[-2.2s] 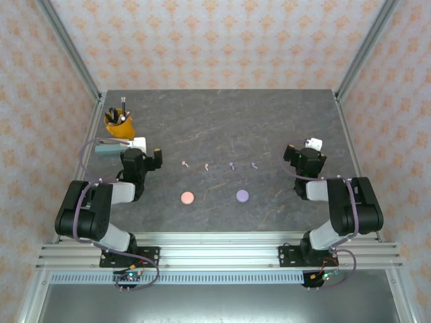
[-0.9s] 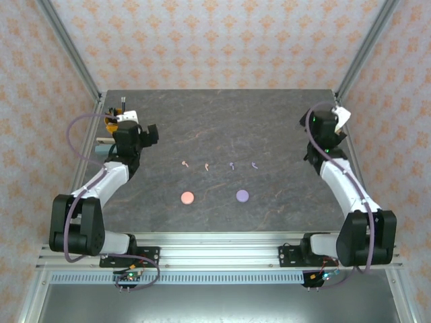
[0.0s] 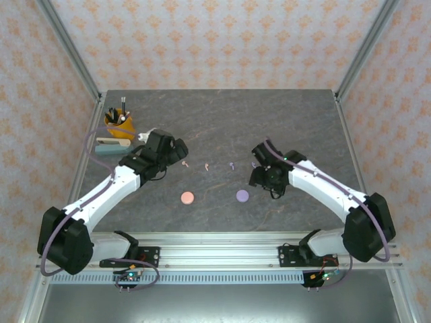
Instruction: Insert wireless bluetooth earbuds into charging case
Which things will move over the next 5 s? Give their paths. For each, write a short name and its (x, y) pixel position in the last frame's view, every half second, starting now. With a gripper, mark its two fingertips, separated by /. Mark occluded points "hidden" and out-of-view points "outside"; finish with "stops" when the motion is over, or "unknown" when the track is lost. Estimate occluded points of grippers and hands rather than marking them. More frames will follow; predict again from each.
purple round charging case: (242, 196) (242, 196) (242, 196) (242, 196) (242, 196) (242, 196) (242, 196) (248, 186) (249, 170) (246, 157) (245, 154)
left gripper: (159, 138)/(182, 144) (171, 143)/(193, 149) (174, 140)/(197, 144) (176, 137)/(199, 140) (184, 169)/(208, 147) (188, 172)/(212, 149) (190, 171)/(215, 148) (195, 174)/(217, 156) (208, 178)/(224, 163) (228, 169)/(237, 157) (239, 163)/(243, 154)
right gripper: (252, 183)/(277, 190) (232, 191)/(260, 196) (231, 192)/(258, 197) (230, 192)/(256, 197) (232, 195)/(254, 199) (233, 196)/(253, 199) (236, 196)/(249, 198) (242, 183)/(254, 188) (244, 165)/(254, 175) (241, 150)/(251, 165) (239, 145)/(249, 162)

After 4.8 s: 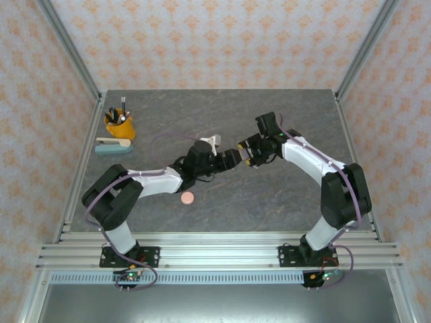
purple round charging case: (245, 154) (245, 153) (246, 153) (245, 153) (241, 152) (241, 147) (241, 146) (238, 145) (233, 137) (236, 137) (237, 134)
left gripper: (236, 164)/(241, 154) (243, 161)/(246, 153) (245, 158)/(247, 153) (245, 156)/(247, 153) (242, 156)/(244, 153) (242, 150)/(244, 147) (242, 149)/(244, 146) (240, 148)/(241, 145) (235, 141)/(236, 139) (238, 141)/(239, 139) (239, 138)/(240, 135)
right gripper: (240, 146)/(249, 162) (239, 145)/(249, 162) (240, 144)/(249, 162) (241, 142)/(249, 162) (259, 128)/(269, 150) (258, 135)/(273, 152) (248, 141)/(261, 156) (246, 144)/(258, 157) (250, 144)/(261, 157) (245, 135)/(251, 142) (244, 135)/(249, 142)

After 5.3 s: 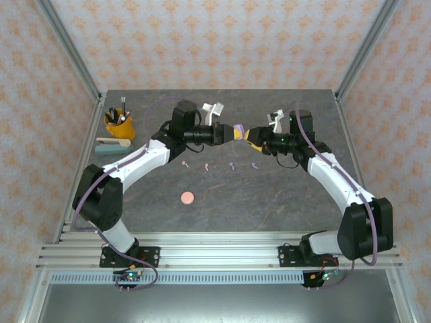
purple round charging case: (238, 132) (238, 132) (237, 132) (236, 132) (236, 131) (234, 134) (232, 138) (231, 142) (229, 145) stops
left gripper: (239, 136)/(240, 133) (239, 136)/(240, 133) (239, 136)/(240, 134) (238, 136)/(240, 133) (240, 135)/(242, 133) (235, 140)/(237, 136) (230, 144)/(233, 140) (227, 148)/(231, 144) (226, 152)/(230, 147) stops
right gripper: (244, 135)/(248, 141) (244, 134)/(246, 140) (243, 132)/(244, 138) (242, 132)/(242, 137) (243, 131)/(243, 137) (242, 133)/(242, 138) (240, 135)/(241, 139) (238, 138)/(240, 141) (236, 140)/(237, 144) stops

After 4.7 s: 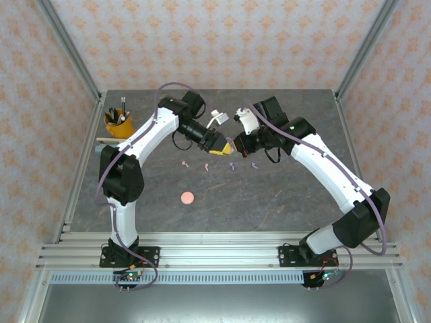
purple round charging case: (228, 146) (228, 145) (229, 146) (216, 135) (199, 122) (206, 126) (212, 127) (213, 124) (206, 120) stops
left gripper: (226, 153)/(231, 149) (227, 153)/(233, 149) (228, 153)/(233, 149) (213, 140)/(220, 139) (195, 124)/(204, 126) (201, 129)/(212, 130) (206, 130)/(218, 133) (207, 127)/(220, 129) (199, 122)/(214, 124) stops
right gripper: (234, 141)/(236, 145) (234, 141)/(236, 145) (241, 131)/(243, 136) (248, 134)/(254, 140) (255, 142)/(266, 147) (240, 153)/(255, 157) (235, 152)/(253, 157) (229, 160)/(247, 164) (227, 165)/(243, 166) stops

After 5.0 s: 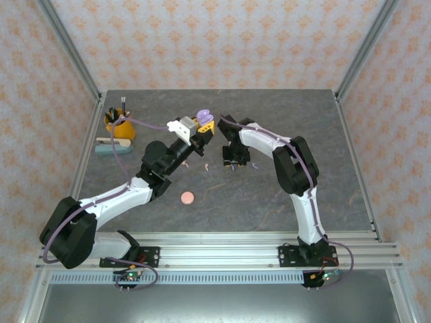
purple wireless earbud: (232, 166) (234, 167) (233, 167) (233, 167) (233, 167) (234, 167) hidden hidden hidden (238, 173) (238, 173)
right gripper: (227, 166)/(242, 166) (228, 166)/(241, 166) (228, 166)/(240, 166) (228, 167)/(239, 167) (231, 167)/(236, 167) (233, 166)/(238, 166) (235, 162)/(240, 163) (236, 171)/(241, 171) (235, 172)/(242, 174) (232, 169)/(244, 172) (232, 170)/(244, 172)

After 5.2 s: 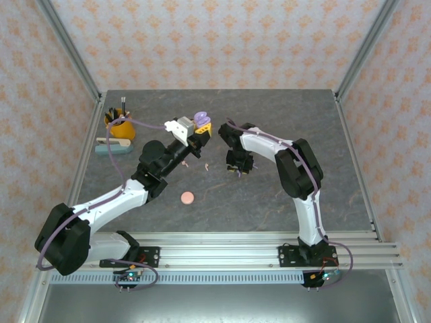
purple round charging case: (202, 120) (202, 120) (202, 120) (202, 120) (202, 120) (202, 120) (203, 117) (207, 111) (217, 109) (226, 108) (228, 108)
purple wireless earbud: (238, 173) (238, 173) (238, 173) (239, 173) (241, 173) (244, 172) (246, 169) hidden hidden hidden hidden
left gripper: (194, 122)/(211, 124) (194, 122)/(211, 124) (194, 122)/(211, 124) (194, 122)/(211, 124) (194, 122)/(211, 124) (194, 122)/(211, 124) (195, 119)/(212, 121) (200, 113)/(216, 116) (211, 111)/(225, 115) (220, 109)/(234, 114) (223, 109)/(236, 113)
right gripper: (232, 171)/(244, 173) (233, 171)/(244, 173) (234, 171)/(244, 173) (236, 172)/(243, 173) (239, 173)/(243, 173) (242, 171)/(247, 171) (245, 157)/(249, 158) (246, 124)/(248, 127) (242, 96)/(243, 101) (235, 94)/(235, 99) (229, 98)/(229, 103)

